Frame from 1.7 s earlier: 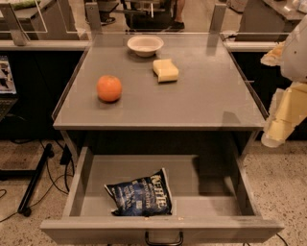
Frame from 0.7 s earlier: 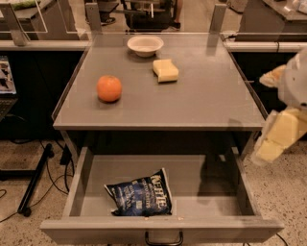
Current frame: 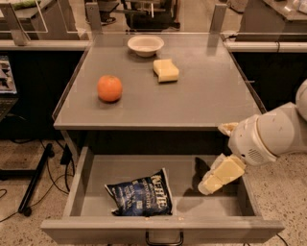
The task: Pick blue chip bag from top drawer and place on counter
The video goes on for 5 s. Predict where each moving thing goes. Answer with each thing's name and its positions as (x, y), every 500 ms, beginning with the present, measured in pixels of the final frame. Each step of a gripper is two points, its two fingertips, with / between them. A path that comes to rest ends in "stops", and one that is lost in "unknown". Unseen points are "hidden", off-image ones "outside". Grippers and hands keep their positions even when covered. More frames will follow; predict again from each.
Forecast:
blue chip bag: (142, 196) (142, 196) (142, 196) (142, 196) (142, 196) (142, 196) (142, 196) (141, 197) (141, 195) (139, 191) (131, 185)
robot gripper: (202, 190)/(219, 127) (195, 192)/(214, 132) (183, 194)/(205, 141) (169, 197)/(195, 152) (155, 200)/(185, 163) (145, 200)/(174, 163) (135, 206)/(163, 167) (137, 197)/(155, 172) (141, 189)/(150, 177) (141, 183)/(146, 177) (135, 177)/(140, 171)

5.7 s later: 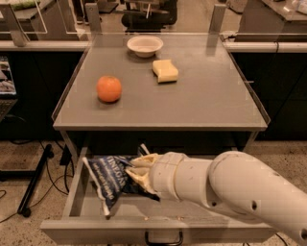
blue chip bag: (120, 177) (110, 172) (100, 168) (122, 145) (147, 116) (160, 102) (171, 89) (190, 85) (206, 85) (216, 79) (216, 72)
robot gripper: (126, 170)/(131, 162) (117, 166)/(123, 157) (108, 161)/(114, 152) (130, 139)/(135, 130) (157, 111)/(163, 101) (169, 97)/(176, 88) (180, 84)/(188, 76) (195, 80)/(202, 73) (210, 80)/(217, 73) (219, 74)/(226, 67) (219, 67)/(225, 61)

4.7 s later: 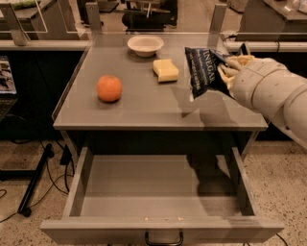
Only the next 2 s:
blue chip bag: (215, 72) (216, 72) (212, 66) (207, 67) (208, 67)
robot gripper: (219, 67)/(225, 60) (219, 68)/(226, 61) (215, 61)/(221, 55) (210, 61)/(216, 55) (211, 61)/(217, 55)

